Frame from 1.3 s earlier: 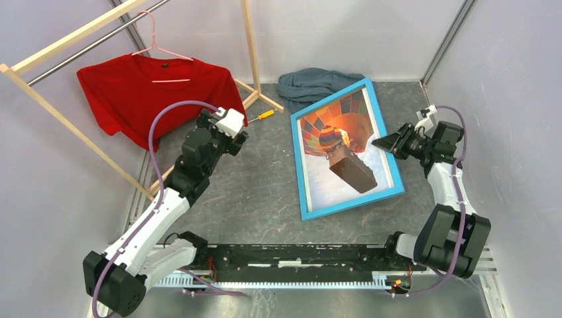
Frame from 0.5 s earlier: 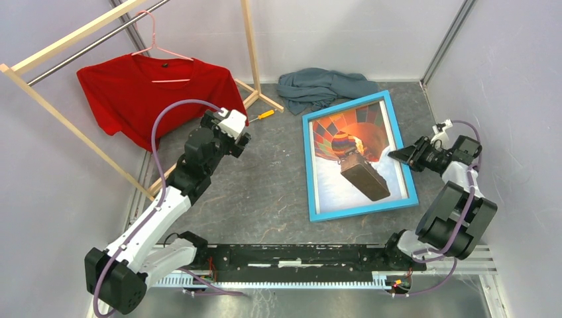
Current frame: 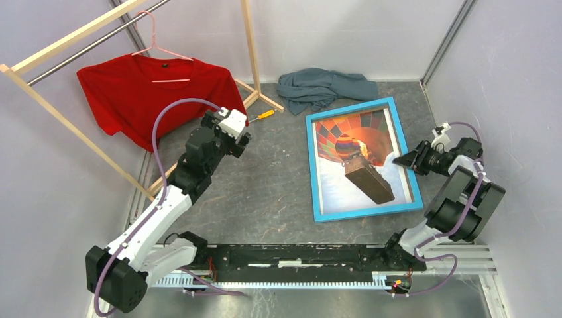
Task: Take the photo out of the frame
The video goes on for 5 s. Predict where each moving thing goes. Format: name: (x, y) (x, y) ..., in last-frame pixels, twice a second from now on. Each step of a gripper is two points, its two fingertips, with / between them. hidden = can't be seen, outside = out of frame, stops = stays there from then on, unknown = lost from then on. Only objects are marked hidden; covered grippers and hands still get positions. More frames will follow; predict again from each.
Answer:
blue picture frame: (358, 159) (359, 161) (360, 163) (360, 165) (360, 165) (360, 165) (366, 165) (379, 164) stops
hot-air balloon photo: (358, 159) (359, 161) (359, 163) (359, 165) (359, 165) (359, 165) (363, 165) (371, 165) stops
clear cover sheet: (358, 159) (359, 161) (360, 163) (360, 165) (360, 165) (360, 165) (366, 165) (377, 165) stops
robot's left gripper: (217, 119)/(242, 133) (218, 120)/(242, 133) (219, 120)/(243, 134) (226, 123)/(248, 138) (269, 136)/(285, 155) (287, 150)/(299, 169) (303, 146)/(315, 166) (318, 144)/(330, 163) (313, 148)/(326, 167) (324, 141)/(343, 156) (323, 159)/(344, 167)
robot's right gripper: (396, 161)/(399, 163) (397, 163)/(401, 165) (400, 164)/(409, 168) (403, 163)/(413, 166) (401, 153)/(414, 154) (402, 151)/(415, 152) (408, 152)/(422, 152) (411, 154)/(425, 154) (413, 163)/(426, 163) (414, 166)/(431, 166) (417, 165)/(434, 163)

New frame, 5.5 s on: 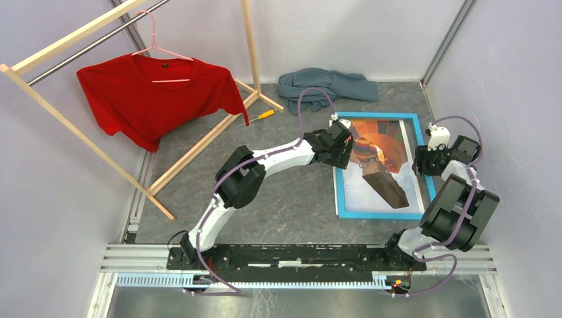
blue picture frame: (382, 164) (382, 164) (382, 164) (382, 164) (383, 164) (384, 162) (377, 159) (363, 156) (347, 153) (327, 155) (311, 161)
robot's left gripper: (329, 159)/(346, 165) (331, 160)/(345, 164) (334, 164)/(344, 167) (336, 164)/(343, 167) (336, 166)/(343, 168) (336, 164)/(343, 166) (329, 158)/(336, 160) (315, 154)/(322, 157) (299, 156)/(305, 158) (279, 160)/(286, 162) (264, 166)/(271, 168)
robot's right gripper: (414, 167)/(428, 166) (413, 167)/(430, 165) (416, 170)/(431, 168) (425, 169)/(428, 169) (426, 169)/(429, 169) (429, 166)/(432, 166) (422, 165)/(425, 165) (408, 160)/(411, 159) (391, 154)/(394, 153) (370, 155)/(373, 154) (354, 161)/(357, 160)

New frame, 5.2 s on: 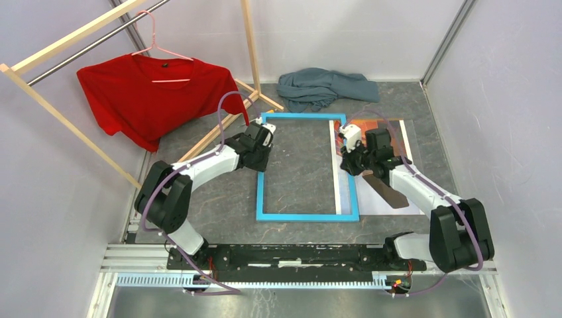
blue picture frame: (306, 165) (303, 171) (294, 173) (286, 175) (278, 176) (273, 173) (269, 171) (267, 172) (263, 173) (259, 175) (255, 176)
robot's left gripper: (259, 166)/(265, 168) (257, 165)/(262, 167) (248, 166)/(253, 167) (239, 167)/(243, 168) (233, 172)/(237, 173) (226, 170)/(231, 170) (223, 169)/(227, 169) (221, 169)/(225, 169) (215, 168)/(220, 168) (212, 168)/(216, 168) (208, 170)/(212, 170)
robot's right gripper: (341, 166)/(343, 164) (329, 173)/(333, 170) (345, 163)/(352, 159) stops

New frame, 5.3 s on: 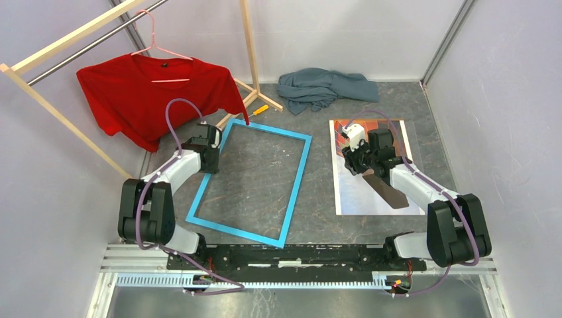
blue picture frame: (253, 177) (251, 180) (249, 182) (249, 182) (249, 182) (251, 180) (255, 173) (258, 170) (259, 169) stops
robot's left gripper: (206, 170)/(211, 171) (198, 171)/(205, 171) (206, 157)/(226, 160) (267, 161)/(281, 178) (287, 166)/(301, 180) (297, 169)/(303, 175) (304, 158)/(310, 161) (304, 157)/(310, 158) (305, 155)/(310, 156) (306, 149)/(317, 150) (311, 134)/(326, 138)
robot's right gripper: (346, 165)/(353, 159) (346, 164)/(354, 159) (348, 163)/(357, 157) (368, 151)/(378, 146) (380, 146)/(392, 142) (381, 146)/(393, 141) (381, 147)/(393, 142) (381, 147)/(393, 142) (381, 147)/(393, 142) (392, 154)/(411, 149) (414, 171)/(433, 168)

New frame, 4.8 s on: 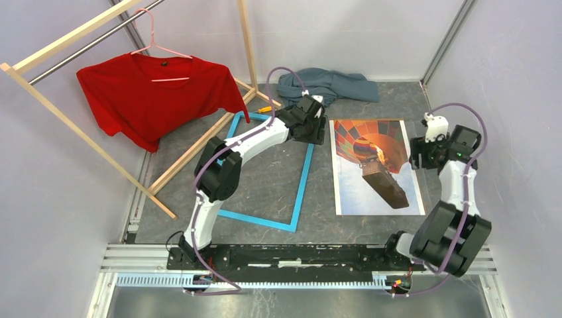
robot's left gripper: (307, 140)/(322, 142) (323, 140)/(338, 147) (332, 157)/(345, 165) (338, 167)/(351, 174) stops
robot's right gripper: (411, 160)/(430, 156) (416, 182)/(434, 179) (417, 186)/(436, 183) (416, 186)/(434, 183) (413, 187)/(431, 184) (411, 187)/(429, 185) (407, 185)/(424, 184) (409, 184)/(424, 185) (411, 182)/(425, 182) stops

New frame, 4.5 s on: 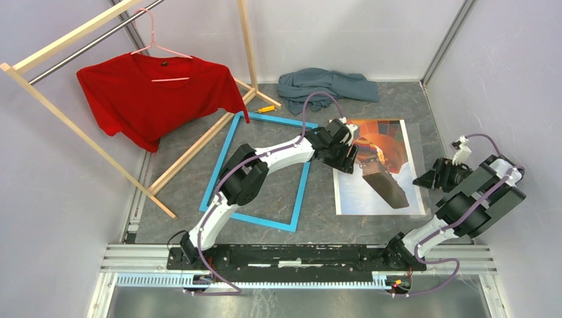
clear cover sheet: (384, 167) (385, 167) (385, 168) (385, 169) (385, 169) (385, 167) (383, 161) (380, 149) (370, 139) (355, 131) (339, 128)
robot's left gripper: (340, 167)/(353, 173) (339, 167)/(352, 173) (339, 167)/(352, 173) (339, 167)/(352, 172) (339, 167)/(352, 173) (338, 166)/(351, 172) (333, 160)/(347, 166) (311, 128)/(326, 130) (289, 127)/(304, 131) (265, 127)/(281, 131) (258, 141)/(275, 147)
robot's right gripper: (414, 181)/(425, 182) (413, 180)/(424, 182) (413, 181)/(422, 183) (410, 181)/(418, 183) (405, 181)/(412, 184) (404, 181)/(407, 182) (404, 179)/(404, 179) (406, 169)/(406, 169) (406, 148)/(406, 148) (384, 132)/(384, 132) (367, 133)/(367, 133)

